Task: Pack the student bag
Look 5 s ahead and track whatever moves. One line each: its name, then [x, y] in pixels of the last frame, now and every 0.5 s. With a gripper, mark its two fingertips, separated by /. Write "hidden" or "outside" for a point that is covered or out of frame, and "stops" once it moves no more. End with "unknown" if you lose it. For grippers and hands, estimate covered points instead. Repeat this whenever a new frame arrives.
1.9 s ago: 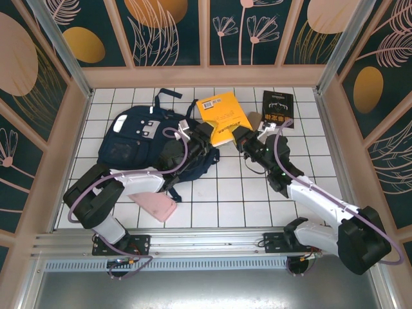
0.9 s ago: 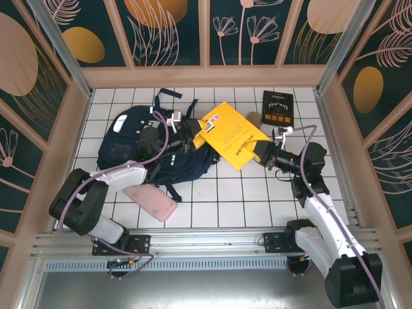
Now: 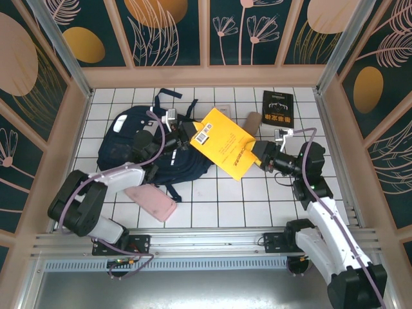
yellow book: [226, 144] [224, 142] [224, 142] [246, 148] [247, 151] [247, 153] [248, 154] [241, 142] hidden hidden hidden
navy backpack: [158, 145] [158, 145] [158, 145] [158, 145] [158, 145] [158, 145] [165, 144] [174, 143] [180, 143] [185, 143] [190, 143]
robot's left gripper: [203, 127]/[203, 126] [197, 129]/[197, 127] [196, 132]/[197, 128] [174, 123]/[184, 117] [179, 139]/[188, 134] [184, 140]/[185, 140] [178, 120]/[179, 120] [179, 115]/[180, 114] [188, 111]/[188, 111] stops
robot's right gripper: [246, 146]/[247, 152] [238, 149]/[239, 153] [241, 149]/[241, 150] [257, 154]/[259, 155] [258, 155]/[260, 156] [258, 158]/[260, 159] [259, 156]/[261, 158] [254, 145]/[255, 146] [247, 145]/[248, 147] [227, 147]/[229, 149] [204, 136]/[206, 138]

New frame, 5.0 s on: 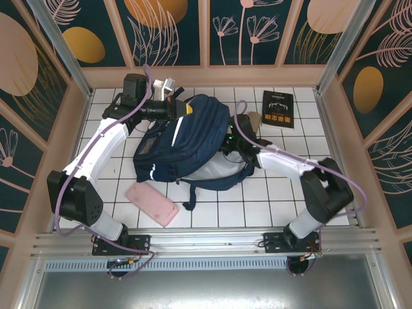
black book: [278, 109] [278, 109] [278, 109] [278, 109] [278, 109] [279, 111] [284, 121] [286, 135] [271, 156] [265, 159] [265, 159]
navy backpack: [190, 143] [182, 144] [173, 144] [165, 145] [163, 146] [161, 146] stops
robot's left gripper: [190, 110]/[191, 110] [188, 110]/[188, 109] [184, 113]/[184, 113] [173, 123]/[173, 123] [174, 126]/[174, 126] [175, 127]/[175, 127] [175, 127]/[175, 127] [172, 129]/[178, 125] [178, 121]/[188, 118] [220, 146]/[231, 146] [241, 157]/[250, 159]
robot's right gripper: [204, 136]/[206, 138] [193, 129]/[203, 139] [223, 128]/[234, 134] [275, 104]/[289, 116] [260, 101]/[279, 106] [263, 111]/[275, 113] [268, 111]/[268, 111] [273, 128]/[273, 128] [262, 145]/[262, 145] [260, 146]/[260, 147] [258, 148]/[258, 148]

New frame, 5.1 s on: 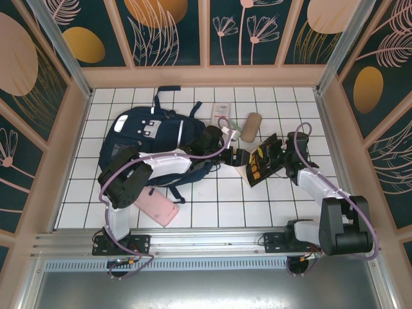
black book: [265, 160] [265, 160] [265, 160] [264, 160] [264, 158] [265, 155] [265, 157] [265, 157] [265, 155] [266, 151] [266, 151]
robot's left gripper: [242, 156]/[251, 158] [245, 159]/[253, 161] [245, 158]/[254, 161] [248, 158]/[248, 158] [252, 154]/[253, 154] [257, 149]/[257, 149] [254, 155]/[254, 155] [255, 153]/[255, 153] [256, 151]/[256, 151] [257, 150]/[257, 150] [253, 151]/[253, 150]
robot's right gripper: [258, 148]/[258, 148] [257, 147]/[257, 147] [257, 147]/[257, 147] [269, 132]/[273, 147] [280, 157]/[283, 177] [276, 160]/[274, 176] [279, 152]/[276, 163] [277, 159]/[276, 174] [274, 159]/[272, 175] [275, 152]/[272, 164] [278, 148]/[276, 161]

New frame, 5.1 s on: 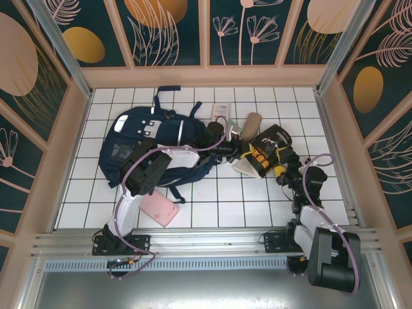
black book: [265, 151] [265, 159] [266, 158] [265, 156] [264, 153] [274, 174] [274, 174] [262, 172] [247, 169] stops
navy backpack: [158, 147] [158, 147] [158, 147] [158, 147] [158, 147] [158, 147] [158, 147] [157, 146] [156, 146] [148, 146] [147, 147]
robot's left gripper: [252, 151]/[253, 151] [247, 161]/[248, 160] [245, 163]/[250, 159] [225, 146]/[233, 138] [231, 155]/[236, 138] [230, 139]/[240, 125] [238, 169]/[252, 157] [246, 170]/[259, 157] [229, 147]/[242, 135] [218, 156]/[235, 149] [223, 160]/[239, 154]
robot's right gripper: [278, 149]/[275, 163] [275, 153]/[274, 165] [274, 162]/[274, 163] [277, 160]/[277, 160] [275, 130]/[275, 130] [277, 137]/[282, 149] [298, 149]/[307, 164] [292, 149]/[301, 163] [264, 163]/[275, 175] [264, 168]/[275, 179] [260, 165]/[268, 173]

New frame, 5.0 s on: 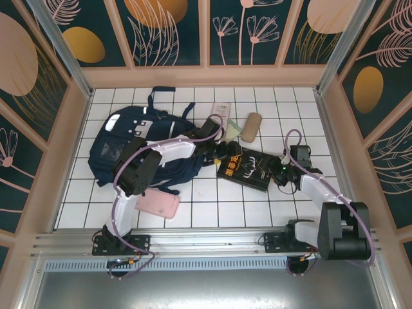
black book: [246, 168] [245, 165] [246, 163] [249, 161] [251, 162] [248, 159] [239, 148] [236, 138] [239, 132] [241, 128] [240, 131]
robot's left gripper: [223, 160]/[239, 154] [223, 161]/[239, 154] [216, 151]/[234, 145] [211, 165]/[224, 151] [224, 167]/[230, 154] [227, 158]/[228, 156] [215, 145]/[216, 142] [211, 136]/[211, 133] [212, 129]/[212, 126] [217, 123]/[216, 121] [214, 129]/[214, 127]
robot's right gripper: [260, 165]/[267, 173] [255, 161]/[261, 169] [257, 165]/[258, 167] [260, 163]/[261, 165] [260, 166]/[260, 168] [261, 166]/[262, 172] [274, 158]/[279, 172] [268, 145]/[268, 163] [262, 139]/[262, 155] [254, 140]/[252, 155] [254, 126]/[253, 138]

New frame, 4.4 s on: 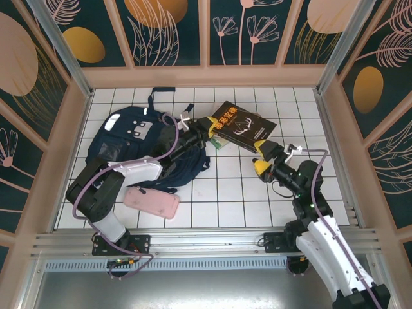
black book: [241, 127] [240, 131] [239, 135] [238, 138] [224, 129] [217, 139] [217, 141] [221, 144] [241, 143] [244, 154] [243, 162]
robot's left gripper: [216, 123]/[216, 120] [215, 130]/[215, 128] [214, 130]/[213, 128] [211, 130]/[211, 128] [221, 129]/[223, 132] [206, 137]/[208, 141] [223, 151]/[225, 154] [227, 152]/[233, 166] [171, 108]/[196, 116] [162, 133]/[185, 132] [168, 143]/[182, 137]
robot's right gripper: [255, 144]/[253, 159] [253, 128]/[253, 140] [253, 129]/[255, 139] [270, 132]/[278, 148] [262, 127]/[275, 137] [241, 132]/[249, 149] [222, 127]/[229, 146] [230, 137]/[232, 140] [251, 136]/[252, 138] [253, 148]/[255, 150] [251, 156]/[252, 158]

